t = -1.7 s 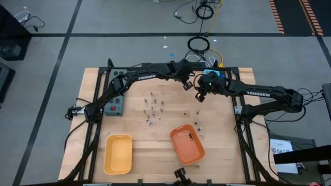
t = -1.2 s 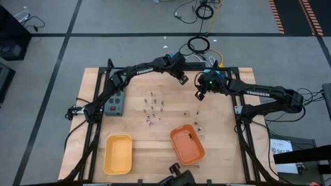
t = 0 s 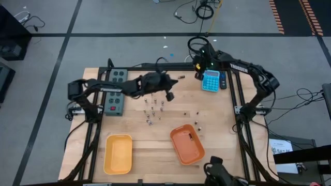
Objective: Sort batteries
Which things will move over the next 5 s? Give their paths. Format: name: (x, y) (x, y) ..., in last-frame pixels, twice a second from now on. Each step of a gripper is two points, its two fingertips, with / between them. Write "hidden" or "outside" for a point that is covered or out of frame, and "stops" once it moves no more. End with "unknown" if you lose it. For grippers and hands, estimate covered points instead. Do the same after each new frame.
orange tray: (187, 144) (185, 144) (184, 144) (180, 142) stops
robot's left gripper: (177, 81)/(177, 81) (169, 89)/(169, 89) (158, 86)/(158, 86) (153, 85)/(154, 86) stops
robot's right gripper: (194, 69)/(194, 67) (196, 59)/(197, 57) (188, 64)/(189, 62) (184, 73)/(184, 70) (184, 78)/(184, 74) (179, 83)/(178, 78) (186, 80)/(186, 75) (187, 78)/(187, 73) (187, 79)/(186, 74) (184, 81)/(183, 76) (181, 85)/(180, 80)

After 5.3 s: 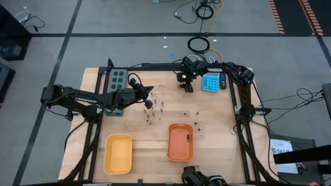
orange tray: (180, 142) (180, 142) (180, 142) (180, 142) (180, 142) (184, 142) (185, 144) (185, 144) (184, 144) (182, 149) (182, 151)
black and copper battery: (182, 86) (182, 86) (183, 82) (189, 104) (188, 125) (185, 135) (186, 136) (187, 135) (186, 136) (181, 140) (180, 141)
robot's right gripper: (181, 88)/(180, 83) (183, 87)/(183, 87) (183, 81)/(183, 81) (190, 106)/(190, 105) (188, 126)/(188, 125) (186, 130)/(185, 127) (184, 132)/(183, 128) (189, 125)/(188, 122) (190, 123)/(190, 120) (183, 130)/(183, 127) (194, 121)/(194, 117)

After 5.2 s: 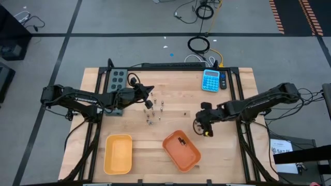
black and copper battery: (200, 129) (200, 129) (200, 129) (200, 129) (200, 129) (199, 134) (193, 146) (189, 156) (186, 165) stops
robot's left gripper: (154, 86)/(154, 87) (154, 85)/(155, 86) (156, 82)/(156, 82) (157, 81)/(157, 82) (159, 84)/(159, 84) (159, 85)/(159, 86) (164, 101)/(164, 102) (164, 110)/(164, 111) (164, 113)/(164, 113) (163, 116)/(163, 118) (164, 113)/(166, 116)
robot's right gripper: (197, 126)/(197, 120) (199, 128)/(202, 121) (199, 129)/(201, 122) (198, 130)/(200, 126) (199, 129)/(199, 128) (199, 135)/(199, 135) (193, 147)/(192, 146) (190, 145)/(189, 142) (191, 137)/(191, 132) (195, 124)/(197, 119) (196, 122)/(198, 115)

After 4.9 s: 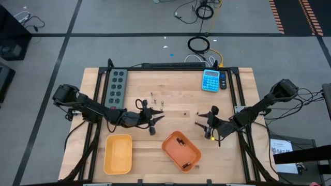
black and copper battery: (196, 122) (196, 122) (196, 122) (196, 125) (195, 129) hidden hidden hidden hidden (191, 134) (184, 147)
robot's right gripper: (196, 123)/(198, 115) (194, 123)/(196, 116) (192, 125)/(194, 118) (194, 126)/(195, 120) (195, 125)/(196, 119) (199, 132)/(199, 125) (200, 134)/(197, 128) (203, 135)/(199, 129) (201, 132)/(200, 131) (192, 135)/(191, 135) (187, 144)/(185, 140)

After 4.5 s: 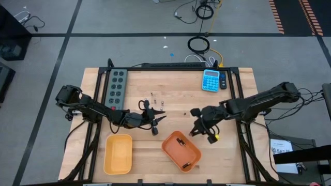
black and copper battery: (191, 134) (184, 147) (179, 158) (182, 162) (184, 163) stops
thin black and copper battery: hidden hidden hidden (198, 113) hidden hidden hidden hidden (185, 160) stops
robot's left gripper: (165, 112)/(167, 116) (158, 112)/(159, 116) (156, 113)/(157, 116) (156, 113)/(157, 117) (155, 113)/(157, 117) (155, 113)/(157, 117) (155, 113)/(157, 117) (156, 115)/(157, 118) (155, 114)/(156, 117) (154, 106)/(155, 109) (146, 99)/(148, 102)
robot's right gripper: (192, 135)/(191, 135) (187, 144)/(185, 140) (194, 116)/(194, 111) (197, 112)/(198, 106) (198, 116)/(198, 110) (196, 115)/(197, 110) (192, 113)/(192, 113) (186, 139)/(185, 137) (183, 139)/(181, 134) (188, 126)/(189, 122) (190, 125)/(190, 121)

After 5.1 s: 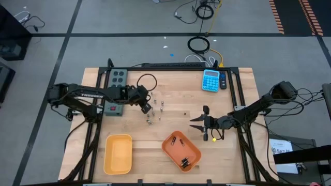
silver battery: hidden hidden hidden hidden hidden hidden hidden hidden (122, 144) (125, 144) (129, 145)
robot's left gripper: (146, 98)/(148, 101) (144, 96)/(148, 100) (146, 97)/(150, 102) (146, 100)/(149, 103) (148, 98)/(149, 99) (142, 129)/(142, 131) (123, 149)/(124, 151) (126, 149)/(127, 153) (143, 105)/(145, 109) (158, 97)/(159, 101) (164, 100)/(165, 104)

